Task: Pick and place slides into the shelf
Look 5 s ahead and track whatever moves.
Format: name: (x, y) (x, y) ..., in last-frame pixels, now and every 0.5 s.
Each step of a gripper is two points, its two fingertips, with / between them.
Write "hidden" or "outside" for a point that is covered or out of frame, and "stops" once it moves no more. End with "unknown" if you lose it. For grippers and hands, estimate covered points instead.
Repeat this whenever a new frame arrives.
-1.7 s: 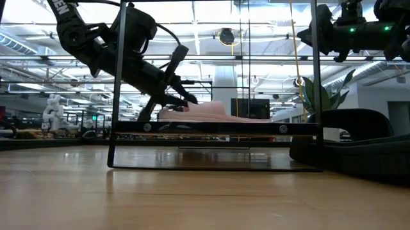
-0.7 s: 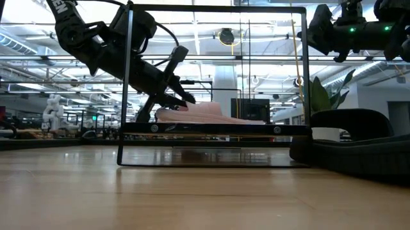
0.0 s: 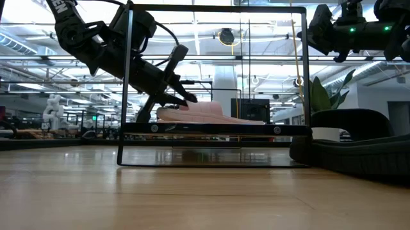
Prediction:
robot's left gripper: (195, 104)/(195, 103) (195, 104)/(195, 103) (194, 107)/(198, 99) (179, 100)/(184, 91) (176, 102)/(182, 95) (176, 103)/(182, 95) (175, 104)/(181, 96) (176, 102)/(182, 95) (174, 106)/(183, 94) (173, 101)/(186, 83) (147, 78)/(160, 61)
robot's right gripper: (298, 35)/(301, 39) (298, 35)/(301, 39) (298, 35)/(301, 39) (298, 35)/(301, 39) (297, 35)/(301, 40) (297, 35)/(301, 40) (297, 35)/(301, 40) (297, 35)/(301, 40) (297, 35)/(301, 40) (297, 35)/(301, 40) (289, 22)/(287, 29)

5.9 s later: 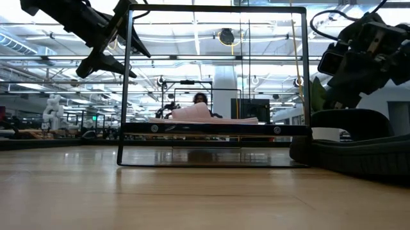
robot's left gripper: (137, 75)/(151, 57) (137, 76)/(151, 57) (133, 80)/(147, 62) (130, 80)/(144, 61) (127, 76)/(140, 55) (133, 66)/(145, 43) (156, 21)/outside (153, 30)/(159, 1) (147, 44)/(155, 17) (145, 47)/(153, 21) (144, 49)/(152, 23)
robot's right gripper: (327, 84)/(322, 94) (338, 76)/(335, 89) (334, 32)/(332, 47) outside outside (321, 34)/(319, 44) (297, 41)/(298, 49) (306, 23)/(304, 35) (363, 64)/(355, 77) (378, 73)/(371, 87) outside

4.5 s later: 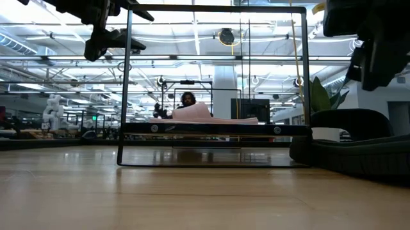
robot's left gripper: (145, 47)/(153, 21) (144, 49)/(152, 23) (142, 53)/(150, 28) (141, 55)/(149, 31) (141, 55)/(149, 31) (141, 55)/(149, 31) (139, 51)/(142, 24) (138, 50)/(140, 22) (137, 49)/(139, 21) stops
robot's right gripper: (378, 73)/(371, 87) outside (393, 88)/(393, 100) outside outside outside outside outside outside outside outside

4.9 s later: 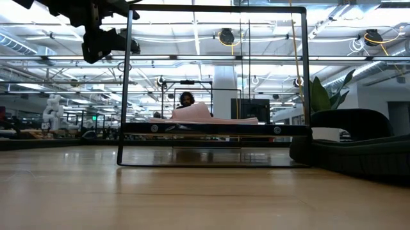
robot's left gripper: (136, 48)/(138, 19) (136, 49)/(138, 19) (136, 49)/(138, 19) (137, 50)/(140, 21) (136, 49)/(139, 19) (136, 49)/(139, 19) (137, 50)/(141, 22) (139, 52)/(144, 25) (139, 52)/(144, 25) (139, 52)/(143, 26) (132, 62)/(137, 38)
robot's right gripper: outside outside outside outside outside outside outside (338, 7)/(331, 11) (367, 45)/(359, 49) (370, 34)/(351, 48) (365, 63)/(348, 70)

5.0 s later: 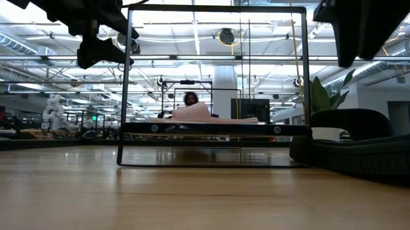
black slide sandal: (360, 148) (360, 148) (360, 148) (365, 130) (367, 112) (349, 82) (318, 42) (290, 31) (262, 26) (234, 21) (225, 32)
robot's left gripper: (132, 62)/(137, 38) (132, 62)/(137, 38) (133, 62)/(137, 38) (132, 63)/(137, 39) (132, 63)/(136, 39) (133, 57)/(138, 31) outside outside outside outside outside
robot's right gripper: (365, 63)/(348, 70) (377, 110)/(362, 108) (364, 116)/(354, 111) (372, 132)/(369, 129) (377, 120)/(377, 120) (371, 85)/(371, 85) (304, 47)/(304, 47) (235, 11)/(235, 11) (213, 5)/(213, 5) (208, 9)/(208, 9) (211, 34)/(211, 34)

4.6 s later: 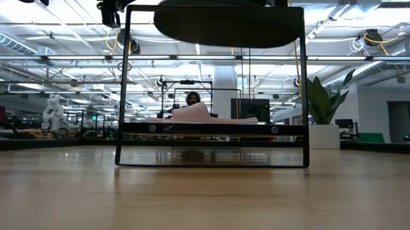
black slide sandal: (229, 20) (223, 34) (218, 50) (213, 66) (212, 77) (210, 79) (210, 90) (208, 90) (209, 91) (209, 91) (209, 96)
robot's left gripper: outside outside outside (153, 2)/outside (153, 2)/outside (153, 2)/outside (152, 4)/outside (152, 5)/outside stops
robot's right gripper: (209, 15)/(209, 15) (211, 37)/(211, 37) (197, 53)/(197, 53) (196, 59)/(196, 59) (191, 73)/(191, 73) (190, 77)/(190, 77) (186, 91)/(186, 91) (187, 91)/(187, 91) (189, 94)/(189, 94) stops

